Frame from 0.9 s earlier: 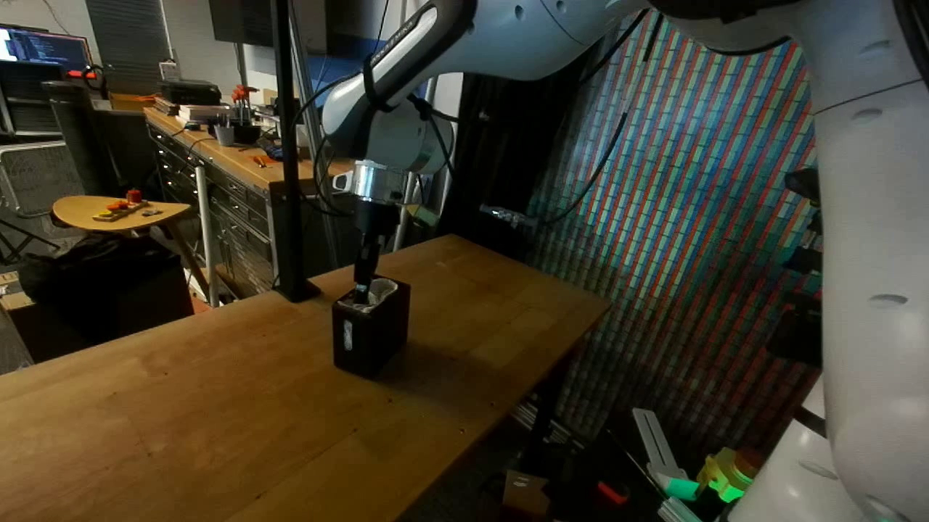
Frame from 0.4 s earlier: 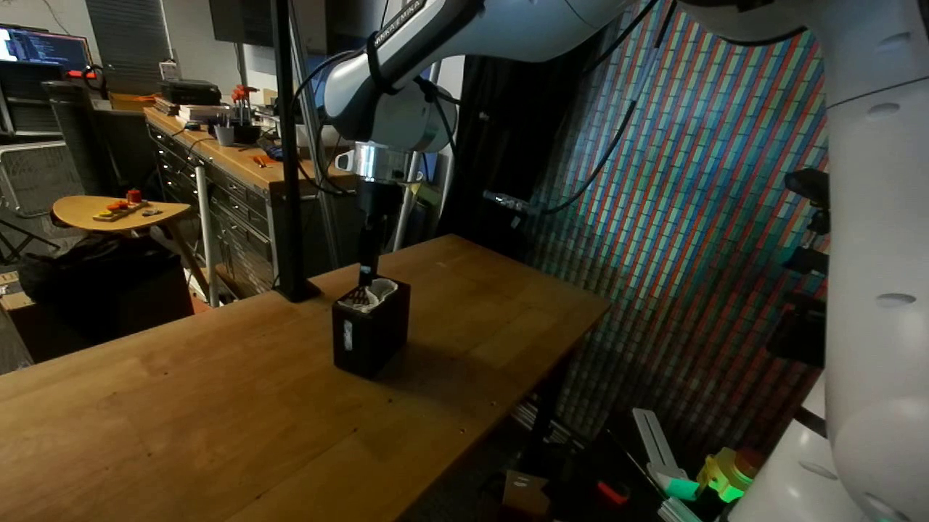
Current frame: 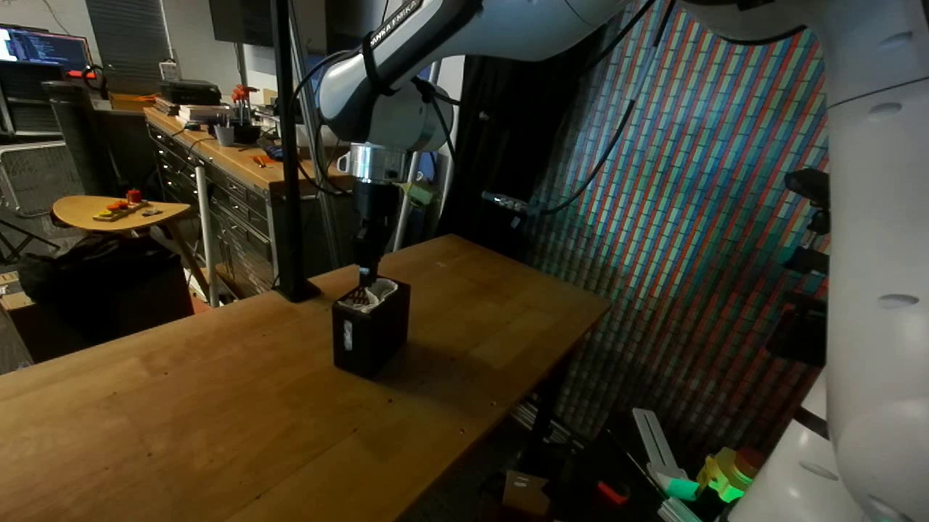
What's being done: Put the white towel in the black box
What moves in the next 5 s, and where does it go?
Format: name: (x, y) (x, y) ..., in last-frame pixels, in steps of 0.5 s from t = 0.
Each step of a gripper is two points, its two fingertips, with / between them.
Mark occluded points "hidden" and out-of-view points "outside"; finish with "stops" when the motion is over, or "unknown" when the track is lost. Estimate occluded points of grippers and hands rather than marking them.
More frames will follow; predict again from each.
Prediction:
white towel: (373, 303) (373, 303) (373, 303) (373, 307) hidden hidden hidden hidden hidden hidden (366, 322)
gripper: (372, 282)/(368, 286) (370, 285)/(370, 285) (375, 289)/(375, 290) (375, 307)/(375, 307) (369, 336)/(369, 336) (362, 348)/(362, 348) (357, 353)/(357, 353) (357, 353)/(357, 354) (357, 354)/(356, 354) (356, 345)/(356, 345) (382, 277)/(382, 277)

